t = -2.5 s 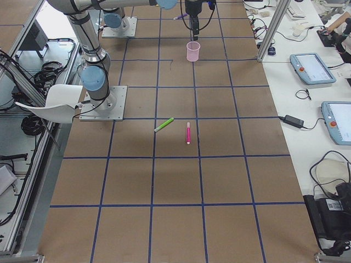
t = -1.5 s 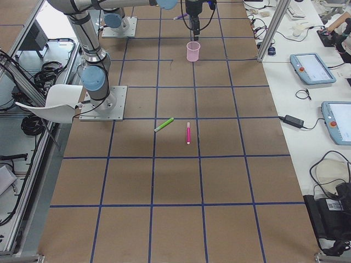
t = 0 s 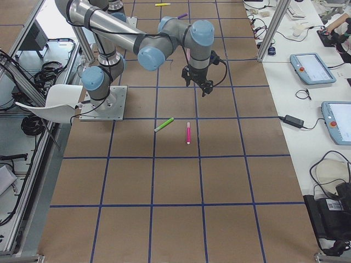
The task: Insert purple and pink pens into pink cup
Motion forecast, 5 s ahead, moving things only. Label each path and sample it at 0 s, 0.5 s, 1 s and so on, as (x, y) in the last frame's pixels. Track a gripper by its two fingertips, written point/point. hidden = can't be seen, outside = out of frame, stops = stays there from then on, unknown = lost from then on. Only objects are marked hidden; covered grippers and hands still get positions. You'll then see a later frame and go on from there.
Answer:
robot's left gripper: outside outside outside outside outside/(189, 1) outside/(190, 5) (183, 4)/(188, 10) (183, 8)/(187, 14) (183, 11)/(186, 15) (184, 13)/(186, 15) (186, 12)/(187, 13)
robot's right gripper: (189, 86)/(204, 96) (191, 116)/(207, 122) (190, 131)/(206, 130) (185, 132)/(199, 130) (183, 137)/(196, 135) (182, 140)/(195, 138) (184, 140)/(194, 139) (186, 140)/(192, 139) (188, 138)/(191, 138) (193, 128)/(197, 128) (199, 101)/(202, 101)

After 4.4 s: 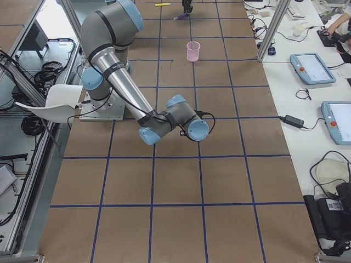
pink pen: hidden hidden (196, 59) (196, 50) (196, 39) (195, 38) (195, 37) (195, 37) (195, 40) (194, 44) (193, 49)
robot's left gripper: (183, 12)/(186, 15) (186, 13)/(187, 14) outside outside outside outside stops
robot's right gripper: (192, 131)/(195, 131) (199, 107)/(202, 107) (196, 73)/(199, 73) (193, 50)/(196, 50) (195, 42)/(198, 42) (196, 44)/(199, 44) (194, 43)/(197, 43) (196, 42)/(198, 41) (195, 44)/(198, 44) (194, 45)/(198, 44) (191, 42)/(205, 38)

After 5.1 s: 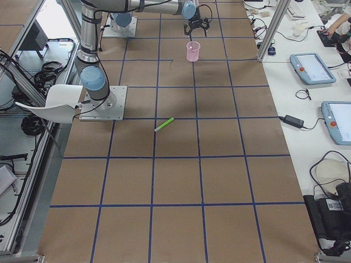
purple pen: hidden hidden hidden hidden (204, 22) (202, 32) (200, 36) (198, 40) (197, 43) (195, 46) (195, 48)
robot's left gripper: outside outside (208, 1)/(209, 2) (209, 10)/(210, 11) (208, 20)/(209, 21) (208, 26)/(209, 27) (208, 30)/(209, 31) (205, 34)/(206, 35) (203, 35)/(203, 37) (202, 36)/(203, 37) (200, 33)/(204, 39)
robot's right gripper: (192, 40)/(206, 36) (191, 35)/(207, 33) (191, 33)/(206, 35) (189, 32)/(201, 39) (192, 28)/(197, 38) (191, 26)/(193, 38) stops

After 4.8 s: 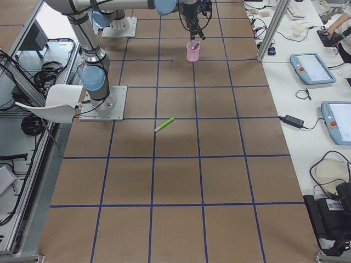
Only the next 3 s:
robot's left gripper: (201, 34)/(204, 39) (201, 29)/(205, 36) (202, 19)/(206, 27) (195, 8)/(198, 15) outside outside outside

